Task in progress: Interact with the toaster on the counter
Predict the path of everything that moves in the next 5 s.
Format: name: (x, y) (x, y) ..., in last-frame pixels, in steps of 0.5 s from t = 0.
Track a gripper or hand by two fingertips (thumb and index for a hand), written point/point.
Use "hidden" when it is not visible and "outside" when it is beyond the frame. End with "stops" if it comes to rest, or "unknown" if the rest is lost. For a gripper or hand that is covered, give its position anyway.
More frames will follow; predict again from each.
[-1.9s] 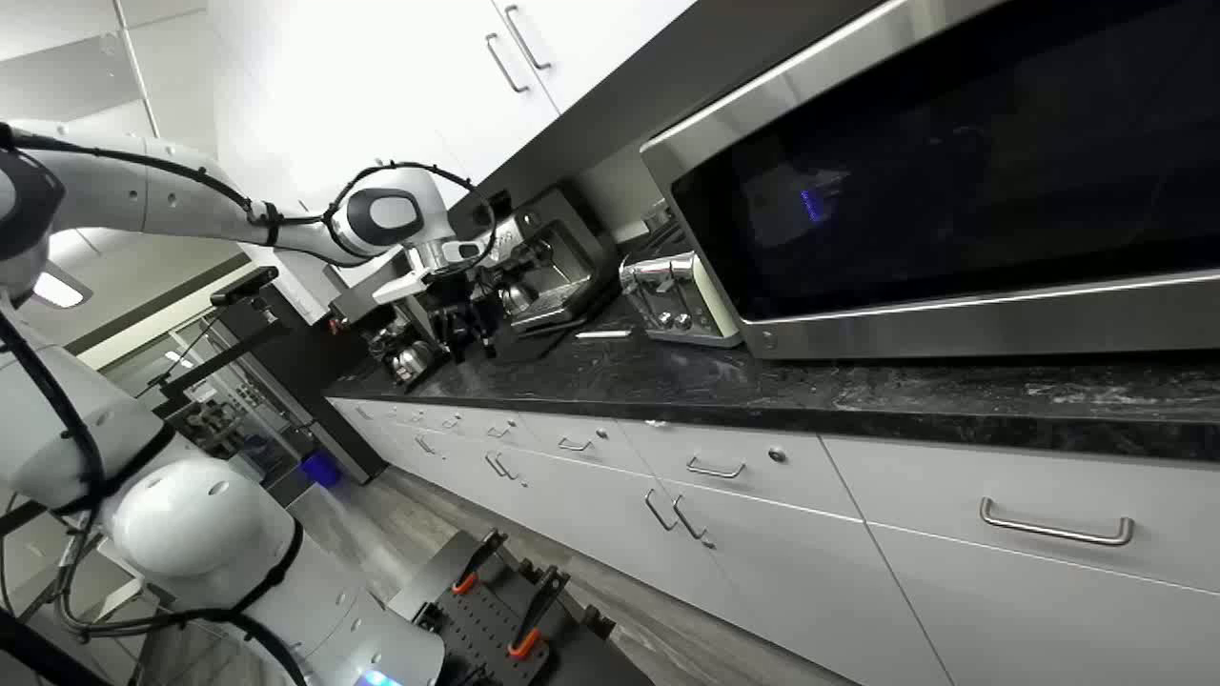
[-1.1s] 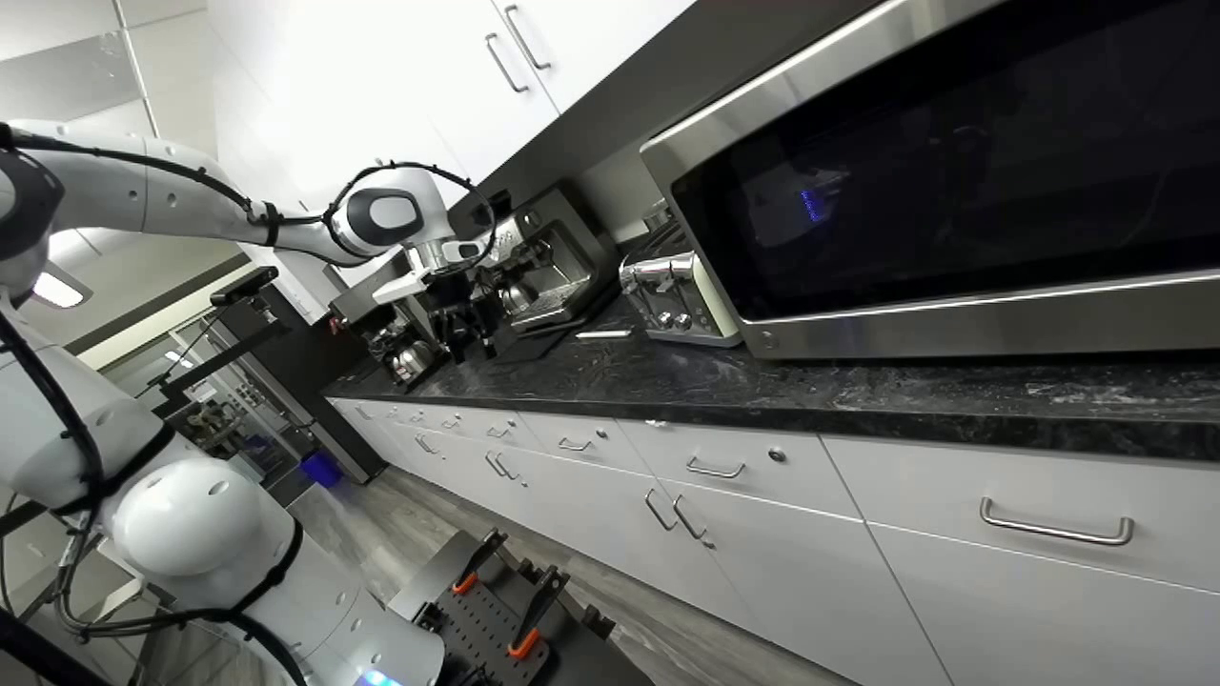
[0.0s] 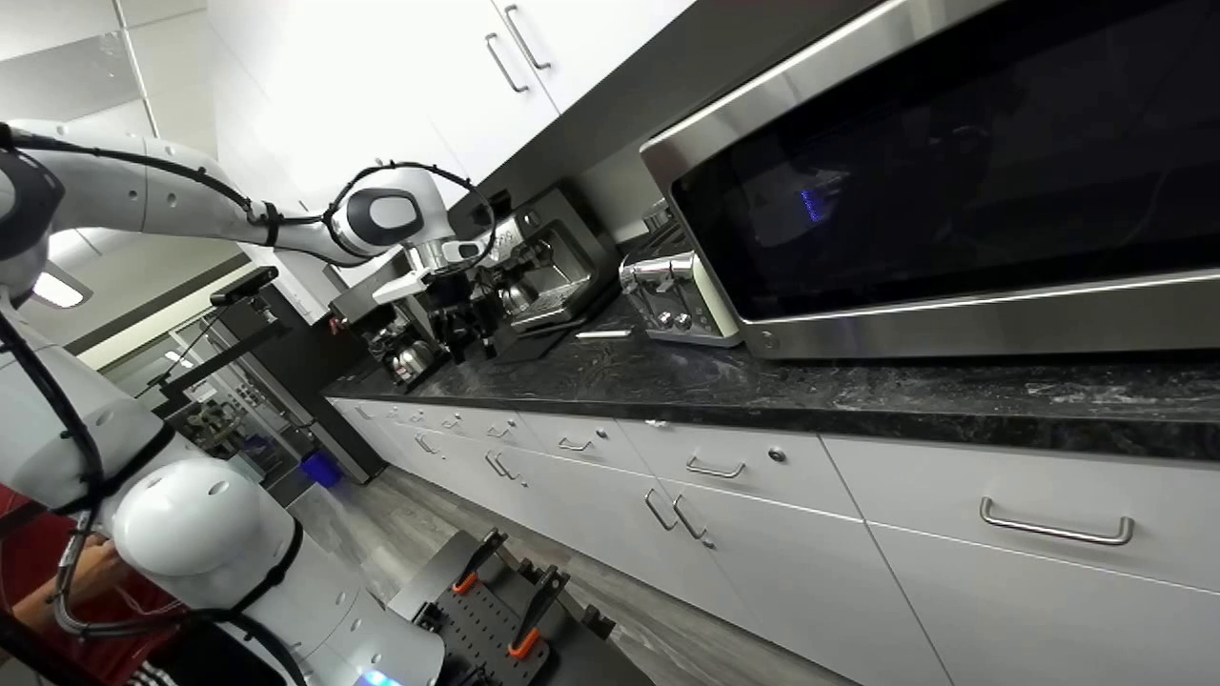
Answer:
silver toaster lever: (631, 286) (631, 286) (631, 286) (631, 286) (631, 286) (631, 286) (631, 286) (633, 290) (639, 302) (644, 311) (644, 313)
human hand: (118, 539)/(133, 549) (164, 562)/(179, 574) outside outside outside outside outside (223, 614)/(238, 625) (233, 625)/(248, 636) (241, 633)/(256, 645) (229, 627)/(244, 639)
gripper: (492, 357)/(462, 362) (519, 321)/(493, 325) (592, 246)/(572, 254) (601, 253)/(588, 258) (603, 264)/(602, 265) (617, 288)/(617, 288) (625, 288)/(625, 288) (630, 298)/(630, 298) (636, 307)/(636, 307) stops

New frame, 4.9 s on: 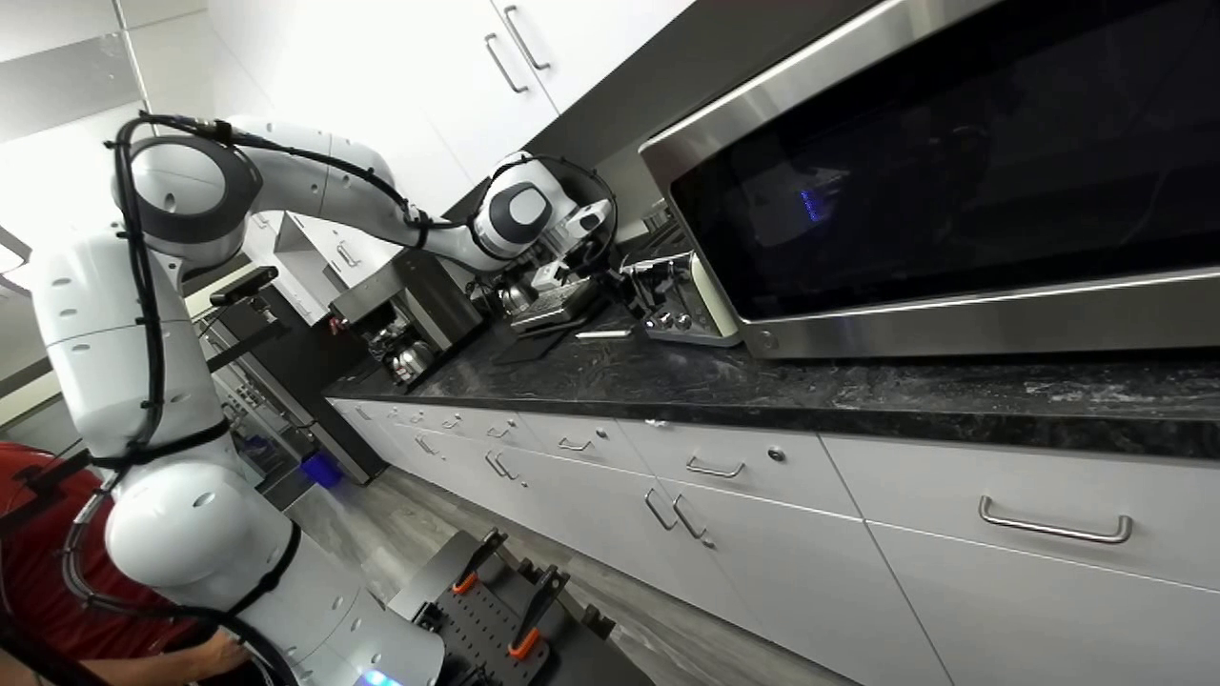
human hand: (242, 636)/(257, 648) (145, 571)/(163, 584) (125, 560)/(142, 573) (118, 560)/(139, 573) (118, 557)/(139, 570) (120, 552)/(141, 566) (123, 548)/(143, 561) (126, 543)/(145, 557) (199, 539)/(217, 553) (278, 534)/(294, 550) (315, 531)/(330, 548)
gripper: (641, 316)/(641, 316) (639, 311)/(639, 311) (609, 315)/(609, 315) (586, 325)/(586, 325) (586, 325)/(586, 325) (587, 325)/(587, 325) (597, 333)/(597, 333) (614, 338)/(614, 338) (614, 337)/(613, 337) (615, 337)/(615, 336) (629, 332)/(629, 332)

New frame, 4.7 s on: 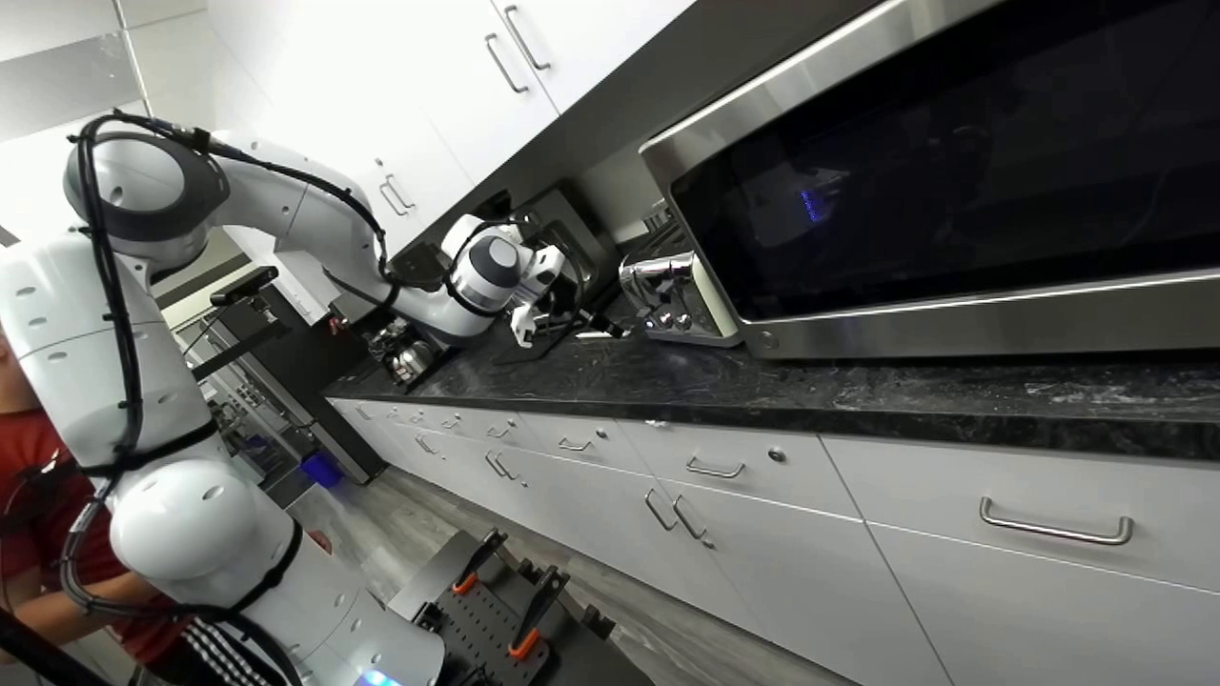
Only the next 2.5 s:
silver toaster lever: (644, 313) (644, 313) (644, 313) (644, 312) (637, 298) (631, 286)
gripper: (620, 332)/(620, 332) (635, 332)/(635, 332) (641, 326)/(641, 326) (647, 329)/(647, 329) (648, 328)/(648, 328) (632, 321)/(632, 321)

